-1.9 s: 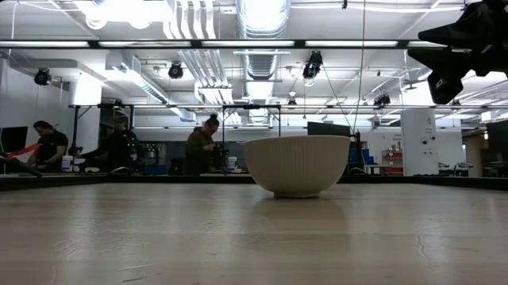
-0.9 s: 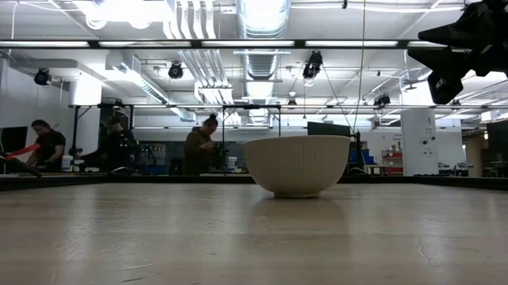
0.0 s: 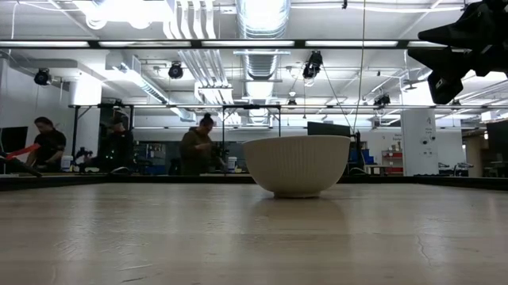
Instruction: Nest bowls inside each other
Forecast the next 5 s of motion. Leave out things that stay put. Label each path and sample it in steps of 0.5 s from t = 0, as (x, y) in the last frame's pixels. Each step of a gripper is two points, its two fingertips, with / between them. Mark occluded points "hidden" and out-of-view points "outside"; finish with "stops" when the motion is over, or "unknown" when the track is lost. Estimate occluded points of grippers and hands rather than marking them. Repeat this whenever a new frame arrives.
red bowl: hidden hidden hidden hidden hidden (210, 5) (228, 25) (263, 51) (278, 78) (280, 100) (284, 113)
robot's left gripper: outside outside outside outside outside outside (245, 9)/(245, 9) (278, 30)/(278, 30) (274, 66)/(274, 66) (276, 83)/(276, 83) (278, 101)/(278, 101)

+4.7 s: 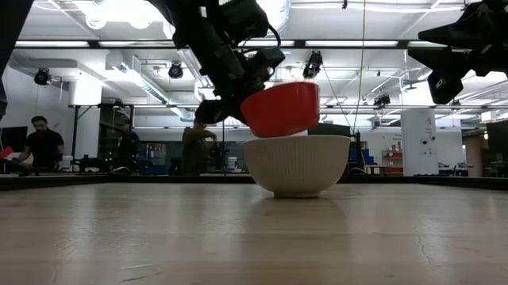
red bowl: (281, 109) (286, 116) (288, 125) (282, 131) (287, 137) (287, 144) (288, 145) (288, 143) (292, 142) (290, 146) (293, 155)
robot's left gripper: (276, 92)/(276, 92) (283, 98)/(283, 98) (283, 98)/(285, 96) (278, 109)/(279, 108) (281, 106)/(283, 104) (281, 107)/(284, 102) (279, 109)/(286, 100) (276, 110)/(283, 101) (278, 99)/(285, 89) (275, 98)/(285, 82) (269, 104)/(280, 88)

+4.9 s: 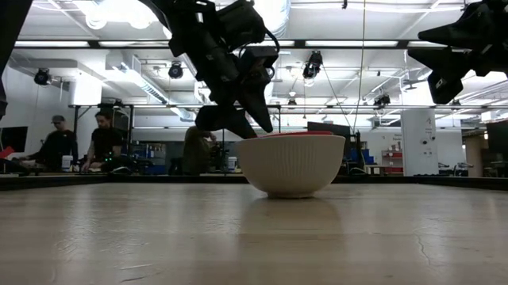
robot's left gripper: (269, 103)/(280, 87) (268, 99)/(279, 83) (279, 49)/(285, 31) (268, 14)/outside (219, 6)/outside (177, 5)/outside (150, 16)/outside (136, 27)/(124, 7) (136, 52)/(125, 36) (137, 64)/(128, 48) (137, 64)/(128, 48)

